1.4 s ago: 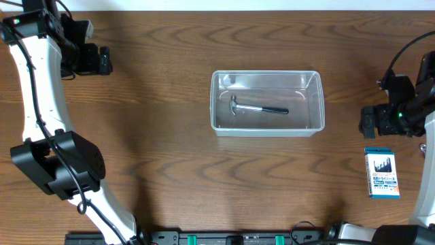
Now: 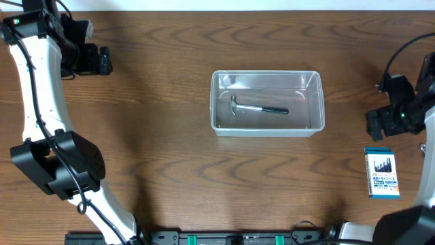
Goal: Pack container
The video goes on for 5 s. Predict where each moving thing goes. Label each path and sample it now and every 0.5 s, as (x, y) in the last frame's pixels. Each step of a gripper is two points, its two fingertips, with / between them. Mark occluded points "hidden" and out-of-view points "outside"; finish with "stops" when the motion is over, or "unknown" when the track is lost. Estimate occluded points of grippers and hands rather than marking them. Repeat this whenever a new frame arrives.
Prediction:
right gripper: (369, 130)/(406, 122) (376, 131)/(412, 125) (382, 132)/(417, 128) (386, 129)/(420, 129) (376, 116)/(410, 127) (372, 114)/(404, 129) (378, 104)/(411, 118) (379, 101)/(412, 115) (379, 101)/(411, 115) (377, 101)/(409, 116) (376, 103)/(407, 117)

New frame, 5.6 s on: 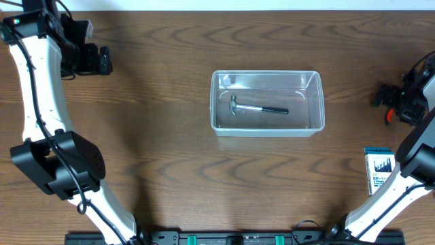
red-handled pliers: (399, 111) (399, 111) (400, 112) (402, 112) (399, 89) (350, 52) (284, 56) (277, 74) (269, 92) (265, 101) (262, 108)
right gripper: (374, 104)/(405, 118) (374, 106)/(405, 120) (381, 108)/(405, 118) (389, 109)/(405, 116) (387, 86)/(403, 93) (344, 54)/(357, 60) (283, 62)/(295, 69) (275, 79)/(288, 84) (267, 96)/(281, 100) (265, 97)/(279, 100) (263, 94)/(279, 97)

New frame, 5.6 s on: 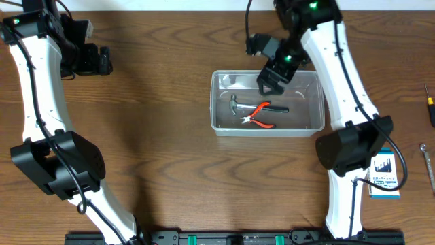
right gripper: (262, 91)/(278, 93) (318, 79)/(336, 85) (394, 112)/(427, 115) (423, 93)/(434, 102) (409, 102)/(434, 103) (412, 109)/(434, 114) (421, 115)/(434, 122) (419, 113)/(434, 120) (423, 104)/(434, 114) stops

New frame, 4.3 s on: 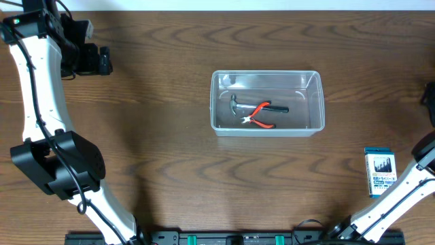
right gripper: (421, 101)/(434, 112) (421, 104)/(434, 113) (421, 106)/(434, 113) (420, 108)/(434, 115) (420, 109)/(434, 116) (418, 111)/(434, 118) (416, 112)/(434, 118) (416, 113)/(434, 118) (416, 114)/(434, 119) (421, 114)/(434, 118) (427, 113)/(434, 116)

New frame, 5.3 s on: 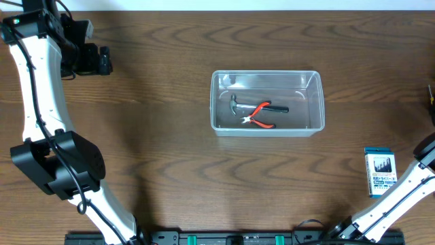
black and yellow screwdriver: (433, 109) (417, 72) (401, 36) (361, 48) (315, 71) (269, 95) (267, 102) (265, 110) (261, 118) stops
right gripper: (430, 113)/(434, 115) (415, 80)/(421, 81) (400, 47)/(408, 48) (361, 58)/(368, 56) (315, 78)/(322, 75) (270, 99)/(275, 94) (270, 106)/(274, 101) (270, 112)/(274, 106) (268, 112)/(276, 106) (267, 103)/(280, 100) (314, 80)/(328, 94)

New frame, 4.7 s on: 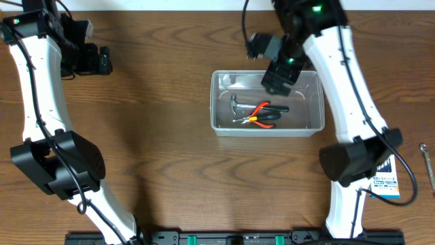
right gripper: (269, 93)/(283, 93) (344, 72)/(358, 95) (354, 118)/(377, 127) (365, 142)/(394, 147) (374, 136)/(403, 152) (380, 138)/(408, 160) (384, 142)/(414, 159) (381, 145)/(415, 149) (379, 146)/(415, 145) (378, 154)/(414, 155) (372, 165)/(407, 164)

